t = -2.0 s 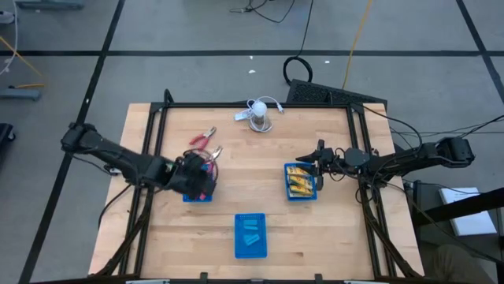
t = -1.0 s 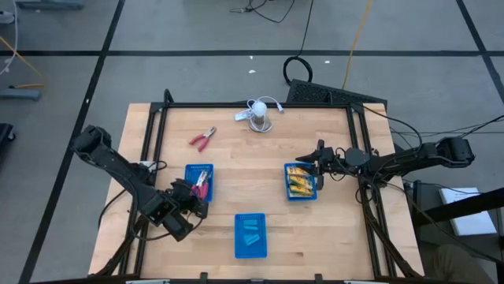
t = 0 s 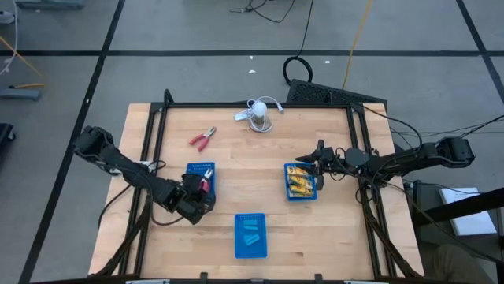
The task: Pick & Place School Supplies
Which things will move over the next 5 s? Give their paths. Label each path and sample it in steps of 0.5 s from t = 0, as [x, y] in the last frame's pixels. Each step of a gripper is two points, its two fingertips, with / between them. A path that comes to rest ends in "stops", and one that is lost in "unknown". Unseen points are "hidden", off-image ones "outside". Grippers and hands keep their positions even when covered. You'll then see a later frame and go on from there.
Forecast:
robot's left gripper: [204, 192]/[207, 193] [203, 192]/[207, 194] [202, 190]/[206, 193] [200, 183]/[210, 189] [199, 152]/[210, 158] [195, 141]/[206, 147] [198, 142]/[208, 147] [200, 146]/[209, 151] [204, 146]/[206, 147] [208, 142]/[209, 143] [208, 152]/[209, 152]

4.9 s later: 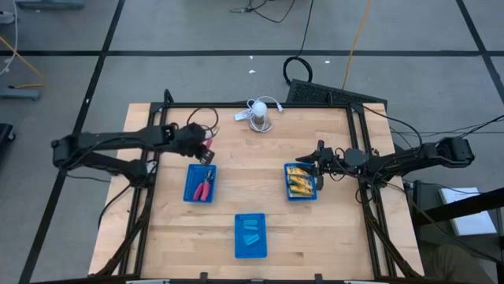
pink-handled pliers: [206, 140] [208, 162] [203, 178] [202, 182] stops
robot's left gripper: [208, 148]/[209, 149] [208, 171]/[209, 172] [204, 189]/[205, 190] [202, 193]/[203, 194] [202, 192]/[204, 193] [202, 191]/[204, 192] [200, 190]/[207, 193] [202, 183]/[206, 187] [201, 173]/[198, 186] [201, 170]/[199, 184] [188, 156]/[187, 169]

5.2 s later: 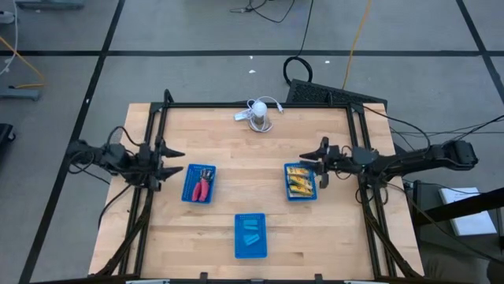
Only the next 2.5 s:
robot's left gripper: [185, 154]/[184, 166] [189, 157]/[188, 170] [191, 159]/[190, 172] [193, 162]/[193, 174] stops
robot's right gripper: [298, 161]/[299, 157] [310, 161]/[310, 156] [318, 165]/[318, 161] [320, 165]/[320, 160] [316, 167]/[316, 163] [316, 167]/[316, 163]

